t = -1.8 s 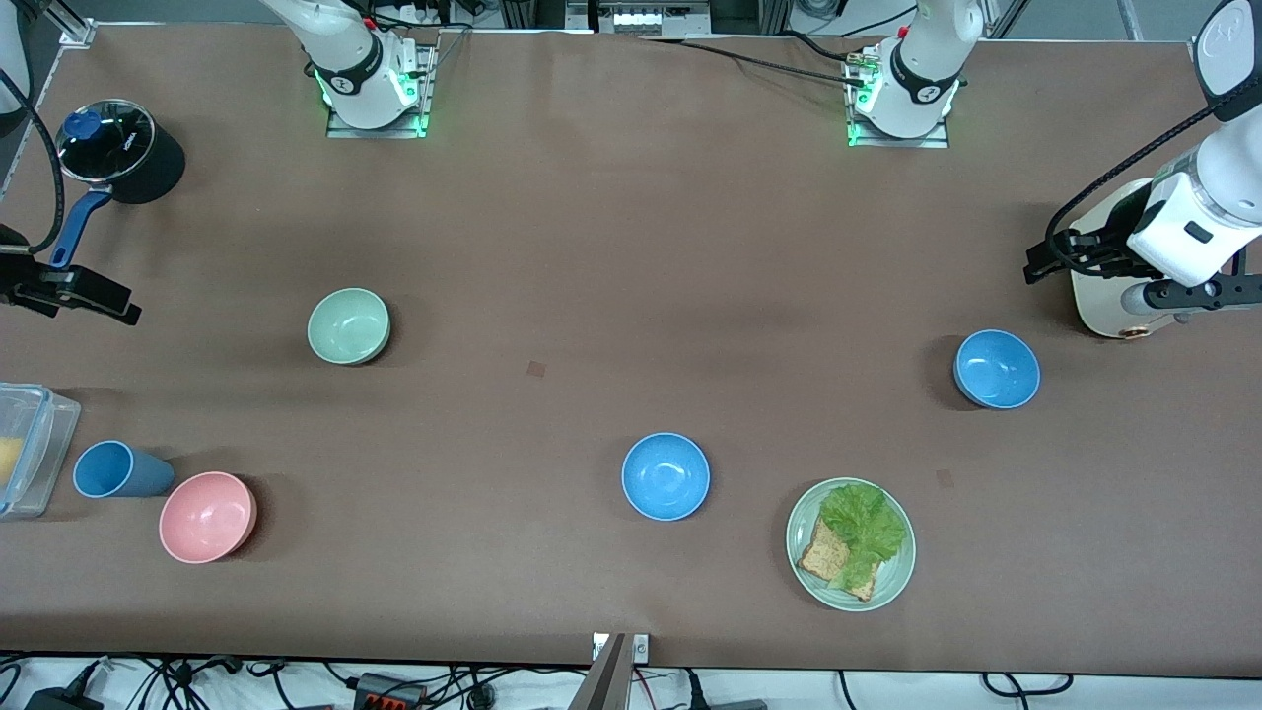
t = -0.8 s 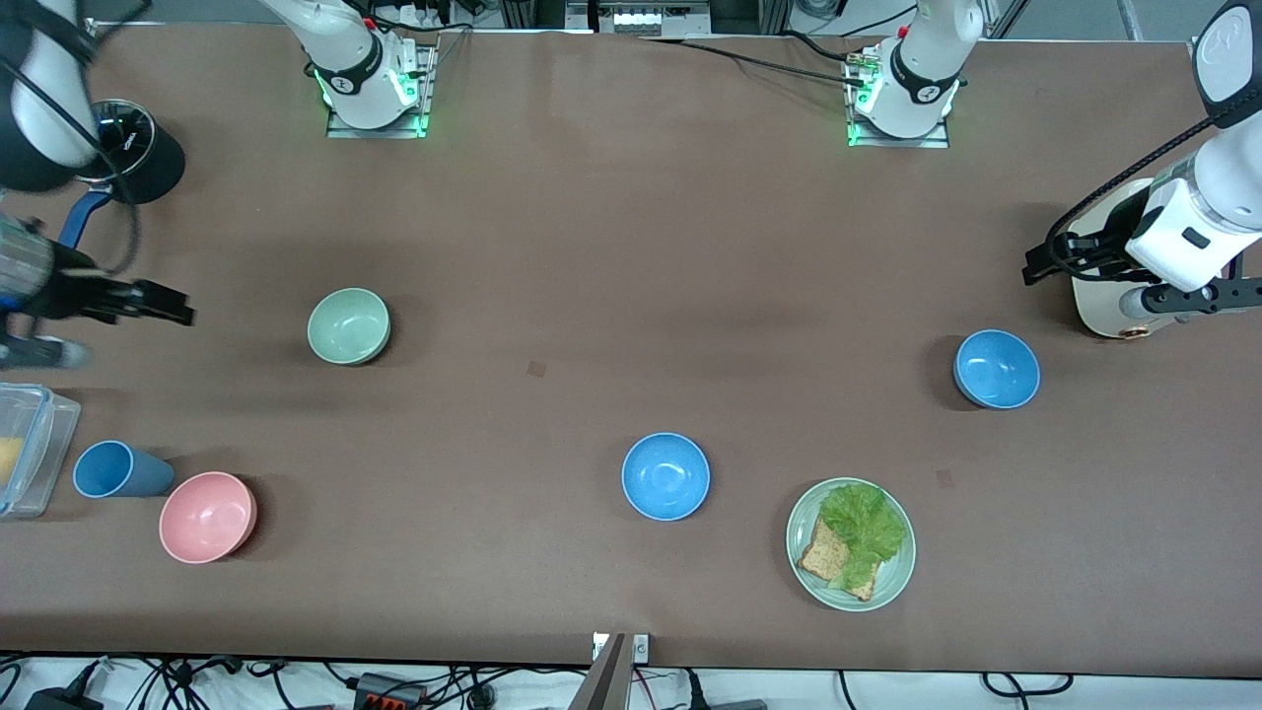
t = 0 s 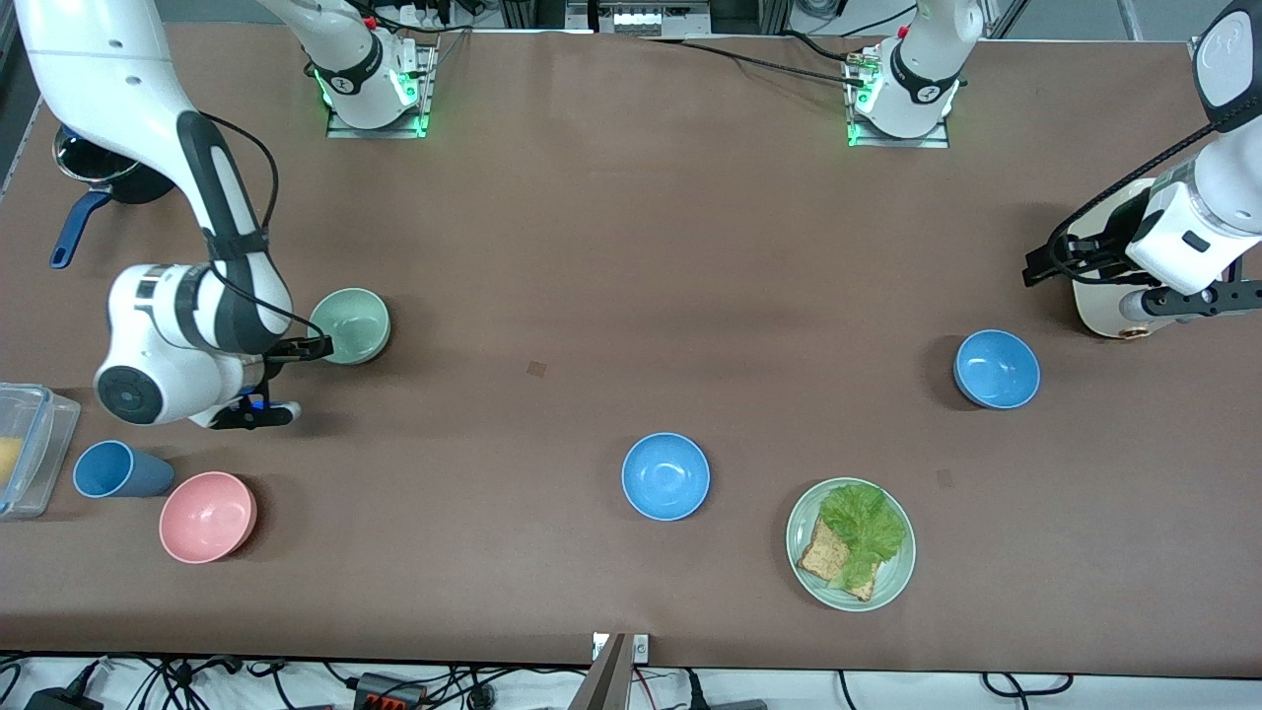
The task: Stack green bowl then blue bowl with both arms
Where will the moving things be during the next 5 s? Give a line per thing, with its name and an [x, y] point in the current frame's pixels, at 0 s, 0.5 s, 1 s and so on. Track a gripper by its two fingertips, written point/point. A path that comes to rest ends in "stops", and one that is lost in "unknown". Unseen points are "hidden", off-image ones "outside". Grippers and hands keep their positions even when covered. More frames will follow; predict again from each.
green bowl: [349, 325] [350, 325] [443, 317] [536, 309] [609, 298] stops
robot's left gripper: [1029, 279]/[1097, 274] [1029, 280]/[1098, 274] [1029, 280]/[1098, 274] [1029, 280]/[1098, 275] [1033, 282]/[1101, 276] [1062, 305]/[1127, 298] [1045, 365]/[1101, 360] [1023, 368]/[1074, 365] [1008, 361]/[1048, 359] [1020, 363]/[1030, 363] [1023, 362]/[1025, 362]
robot's right gripper: [273, 344]/[325, 341] [301, 334]/[331, 333] [346, 333]/[349, 333] [484, 318]/[486, 318] [572, 297]/[575, 297] [582, 295]/[590, 296] [502, 315]/[551, 326] [390, 356]/[452, 374] [277, 385]/[340, 404] [91, 367]/[164, 374] [59, 330]/[133, 335]

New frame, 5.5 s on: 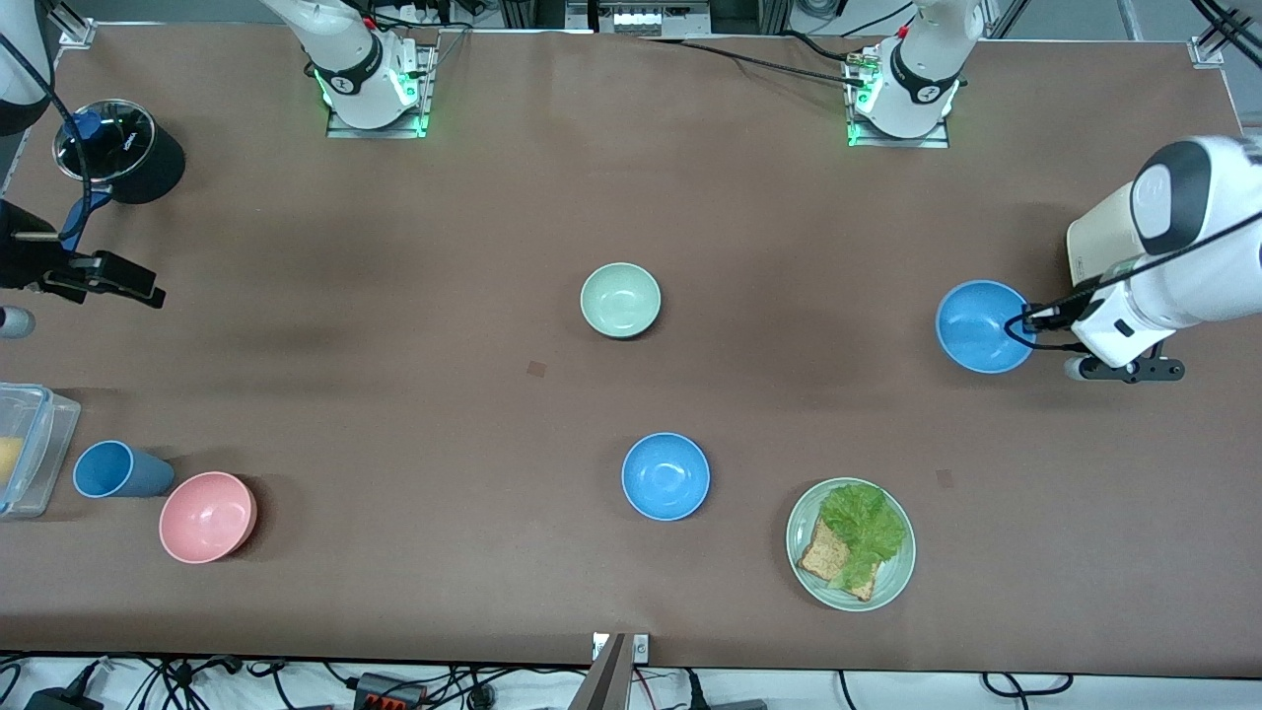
blue bowl: [984, 325] [864, 305] [746, 294] [631, 296] [621, 294] stops
robot's left gripper: [1026, 327]/[1029, 327] [914, 294]/[917, 294] [765, 283]/[768, 281] [661, 271]/[663, 269] [649, 271]/[651, 269] [645, 264]/[647, 263] [646, 277]/[657, 268] [681, 298]/[693, 287] [726, 305]/[758, 285] [766, 317]/[820, 295] [876, 326]/[938, 316]

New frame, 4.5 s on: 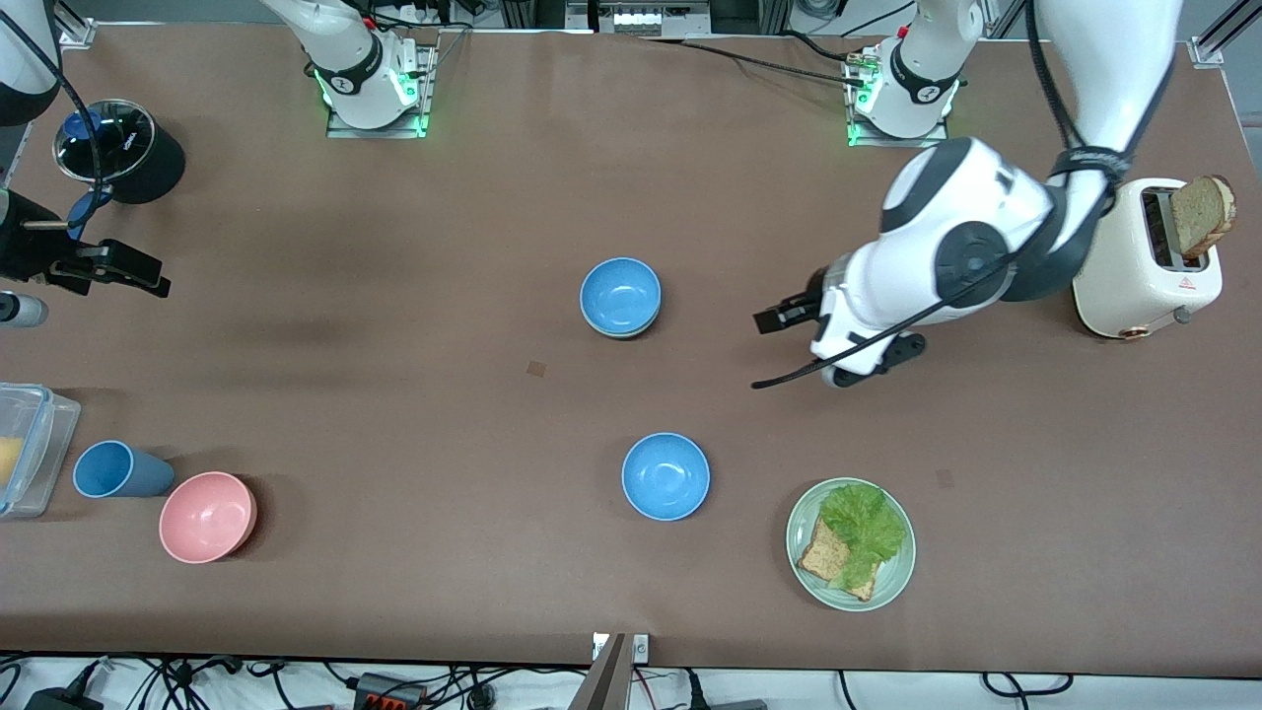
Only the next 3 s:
robot's left gripper: [763, 317]/[817, 294] [869, 327]/[931, 316] [1010, 290]/[1083, 280] stops

